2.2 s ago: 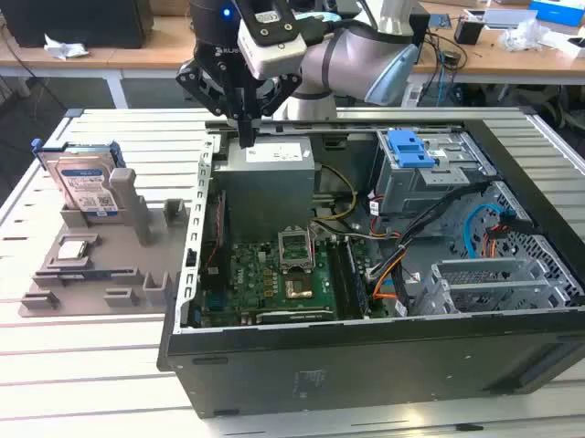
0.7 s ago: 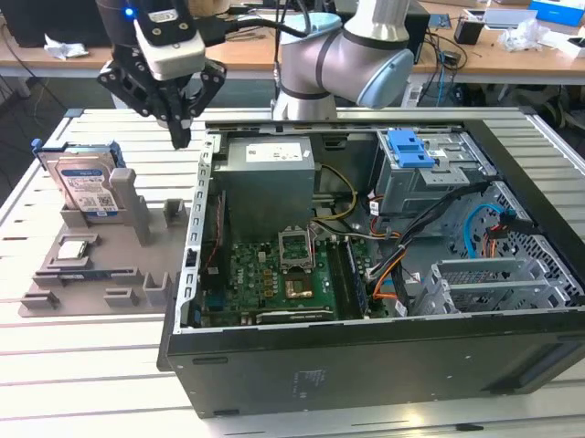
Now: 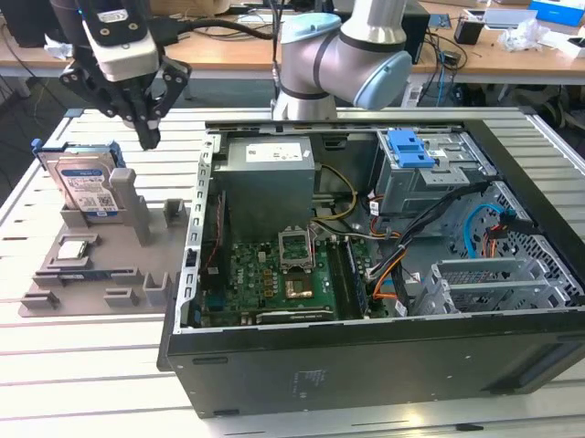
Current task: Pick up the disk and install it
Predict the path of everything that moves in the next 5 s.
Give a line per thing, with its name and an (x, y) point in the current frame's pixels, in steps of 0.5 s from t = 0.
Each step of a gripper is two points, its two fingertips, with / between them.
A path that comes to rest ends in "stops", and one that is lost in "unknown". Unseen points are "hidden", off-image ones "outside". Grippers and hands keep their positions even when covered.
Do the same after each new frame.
black two-finger gripper: (146, 150)/(154, 148) (124, 150)/(132, 148) (108, 151)/(117, 148) (91, 151)/(99, 148) (64, 151)/(72, 148) (46, 151)/(54, 147) (31, 150)/(39, 147) (23, 149)/(31, 145) stops

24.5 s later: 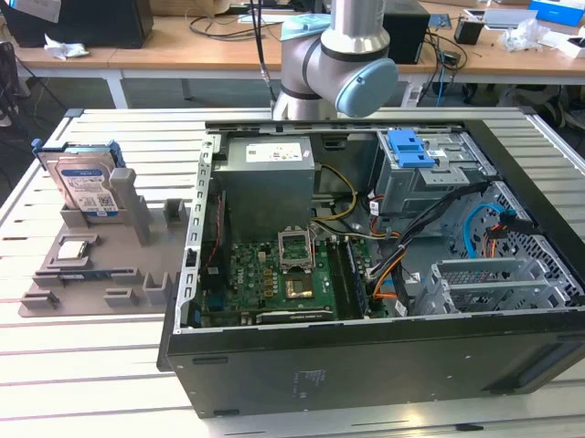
black two-finger gripper: (25, 144)/(26, 140) (25, 144)/(26, 140) (24, 144)/(27, 140) (23, 145)/(27, 140) (22, 146)/(27, 139) (16, 152)/(31, 135) (13, 155)/(32, 133) stops

